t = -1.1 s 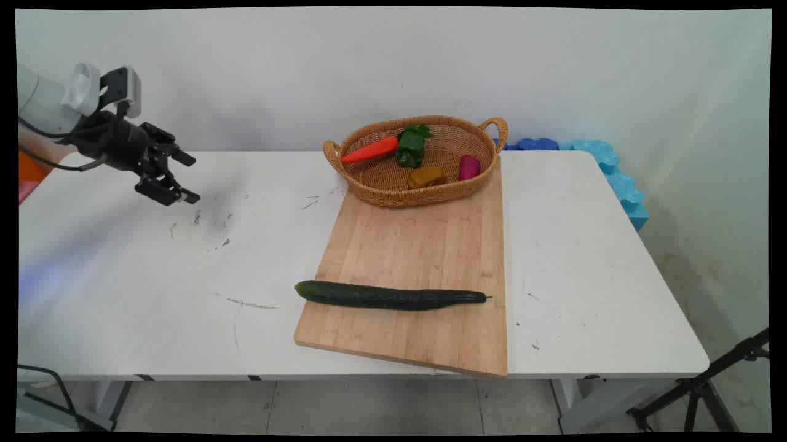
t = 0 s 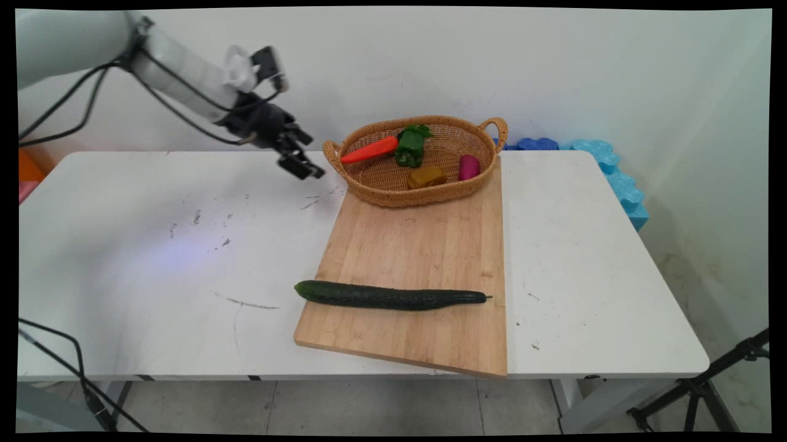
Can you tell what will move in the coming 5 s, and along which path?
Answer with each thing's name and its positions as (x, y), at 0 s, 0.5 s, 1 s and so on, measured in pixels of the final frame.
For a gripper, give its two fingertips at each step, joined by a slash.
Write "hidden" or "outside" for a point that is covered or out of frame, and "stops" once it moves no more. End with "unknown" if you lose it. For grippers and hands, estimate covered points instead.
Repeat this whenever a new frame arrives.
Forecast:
yellow-brown toy potato: (427, 178) (427, 178) (427, 178) (427, 178) (427, 178) (427, 178) (427, 177) (429, 174) (432, 163) (440, 179) (449, 196)
black robot gripper: (310, 141)/(322, 174) (363, 136)/(373, 163) (406, 146)/(416, 166) (415, 153)/(424, 173) (424, 159)/(433, 180) (432, 165)/(440, 185) (432, 167)/(439, 184) (434, 168)/(438, 181) (438, 158)/(441, 173) (444, 172)/(445, 190) (450, 187)/(448, 208)

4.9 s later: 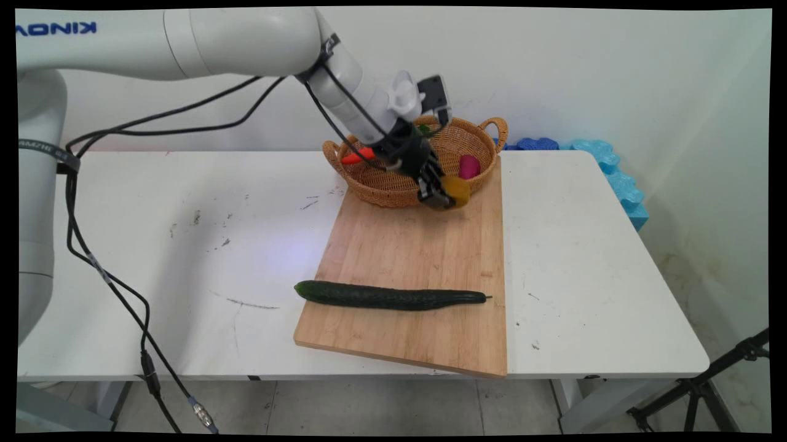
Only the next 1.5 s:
yellow-brown toy potato: (448, 193) (456, 216) (460, 232) (461, 237)
black robot gripper: (449, 184)/(448, 205) (455, 207)/(454, 230) (458, 223)/(458, 246) (459, 226)/(459, 259)

